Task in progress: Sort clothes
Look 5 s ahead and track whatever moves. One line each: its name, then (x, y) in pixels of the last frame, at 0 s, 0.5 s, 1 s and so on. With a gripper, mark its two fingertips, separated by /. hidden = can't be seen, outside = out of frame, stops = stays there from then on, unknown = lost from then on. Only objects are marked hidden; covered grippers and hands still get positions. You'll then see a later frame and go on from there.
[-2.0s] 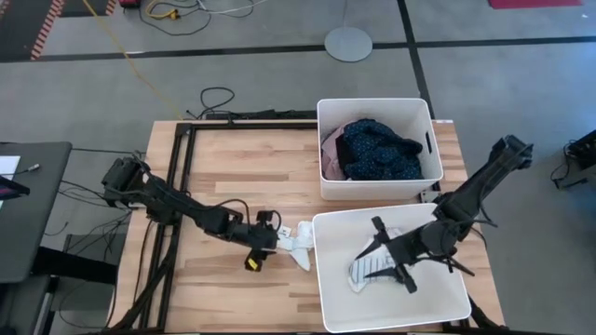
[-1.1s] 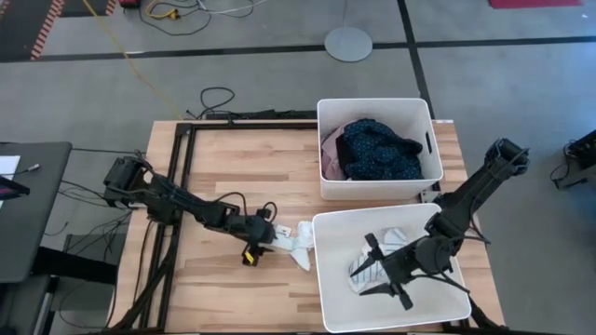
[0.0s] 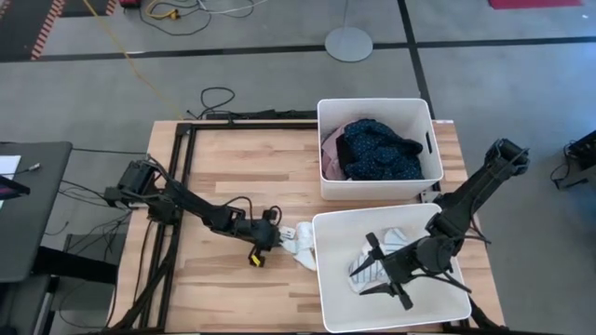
white sock: (301, 245) (297, 243) (299, 208) (302, 172) (321, 162) (341, 152) (337, 160) (336, 165) stops
robot's left gripper: (280, 242)/(280, 244) (280, 236)/(280, 236) (275, 203)/(275, 203) (305, 159)/(305, 159) (342, 133)/(342, 133) (345, 134)/(345, 134) (338, 144)/(338, 146) (333, 152)/(332, 162) (326, 155)/(325, 167) (300, 166)/(297, 180) (277, 179)/(274, 193)
robot's right gripper: (360, 296)/(351, 277) (360, 296)/(351, 277) (361, 297)/(352, 278) (361, 297)/(352, 278) (357, 301)/(348, 283) (363, 312)/(353, 294) (363, 312)/(353, 293) (362, 310)/(352, 292) stops

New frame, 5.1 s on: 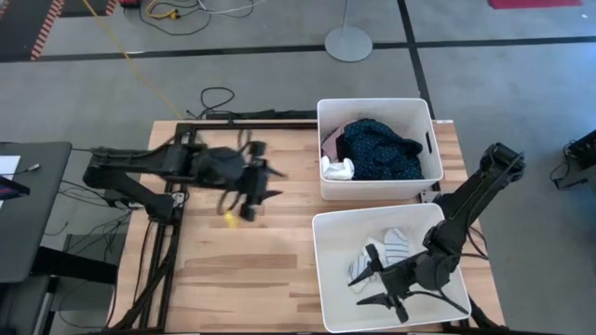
white sock: (337, 169) (337, 169) (337, 169) (337, 168) (338, 166) (337, 167) (335, 168) (333, 170) (328, 171) (323, 172) (320, 172)
white bin with dark clothes: (378, 149) (378, 149) (378, 149) (378, 149) (377, 149) (376, 149) (374, 150) (373, 151) (369, 152) (366, 152) (364, 153)
robot's left gripper: (283, 177)/(281, 191) (326, 153)/(321, 167) (345, 161)/(338, 175) (345, 170)/(341, 176) (341, 168)/(341, 168) (339, 184)/(339, 184) (334, 153)/(327, 170) (329, 156)/(323, 170) (315, 169)/(315, 169) (311, 166)/(311, 166) (300, 160)/(297, 168)
robot's right gripper: (357, 305)/(349, 286) (355, 305)/(347, 286) (351, 305)/(344, 287) (350, 306)/(344, 288) (350, 306)/(344, 288) (349, 304)/(343, 286) (349, 304)/(343, 286) (349, 303)/(342, 285) (345, 300)/(340, 282) (341, 283)/(338, 263) (342, 178)/(345, 166)

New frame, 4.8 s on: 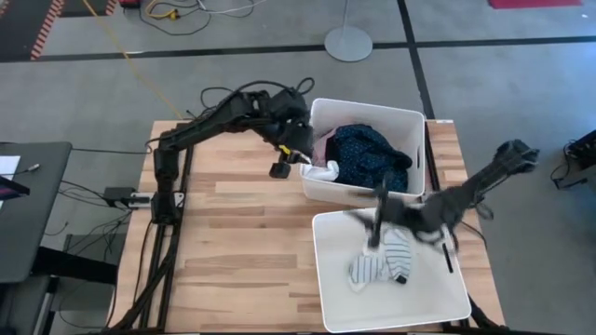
white sock: (320, 172) (320, 172) (320, 172) (320, 172) (319, 173) (317, 173) (336, 192) (370, 223) (360, 238) (348, 248) (345, 252)
robot's left gripper: (312, 159)/(310, 164) (290, 164)/(287, 174) (291, 176)/(288, 187) (291, 177)/(287, 188) (290, 178)/(286, 189) (290, 179)/(286, 190) (289, 181)/(285, 192) (289, 186)/(285, 197) (290, 186)/(286, 197) (289, 185)/(285, 198) (256, 183)/(253, 199)
robot's right gripper: (341, 214)/(345, 197) (333, 168)/(337, 154) (318, 177)/(322, 162) (316, 163)/(316, 162) (314, 167)/(315, 155) (301, 166)/(302, 157) (309, 160)/(309, 160) (373, 198)/(373, 198) (381, 240)/(380, 240) (387, 255)/(377, 239) (426, 231)/(412, 211)

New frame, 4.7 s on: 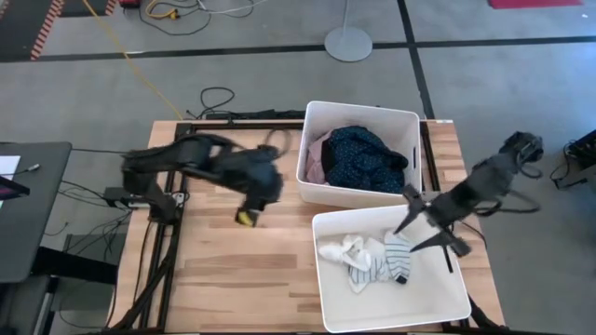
robot's left gripper: (283, 186)/(279, 199) (230, 182)/(230, 199) (209, 197)/(211, 212) (211, 206)/(213, 220) (214, 207)/(217, 219) (213, 211)/(215, 222) stops
robot's right gripper: (407, 252)/(392, 234) (432, 225)/(419, 205) (439, 216)/(426, 197) (447, 202)/(434, 185) (453, 198)/(443, 181) (455, 205)/(451, 187) (455, 169)/(465, 156) (441, 152)/(450, 144) (430, 215)/(426, 204) (433, 228)/(426, 217) (420, 214)/(414, 203)

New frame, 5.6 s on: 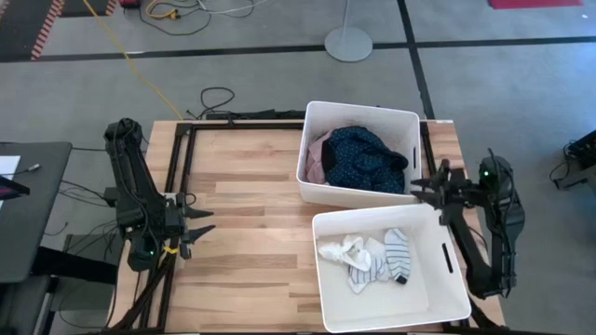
white bin with dark clothes: (359, 154) (359, 154) (358, 154) (351, 153) (349, 153) (349, 153) (347, 153) (343, 152) (341, 152) stops
robot's left gripper: (215, 215)/(216, 226) (215, 216)/(216, 227) (215, 216)/(216, 227) (215, 216)/(216, 227) (215, 215)/(216, 226) (215, 216)/(216, 227) (215, 217)/(216, 229) (215, 218)/(216, 230) (215, 219)/(216, 230) (216, 224)/(216, 236) (215, 232)/(214, 244)
robot's right gripper: (410, 191)/(410, 181) (434, 186)/(442, 182) (417, 192)/(422, 187) (405, 185)/(408, 182) (415, 151)/(420, 146) (412, 134)/(417, 129) (404, 133)/(410, 129) (413, 126)/(420, 124) (395, 143)/(400, 141) stops

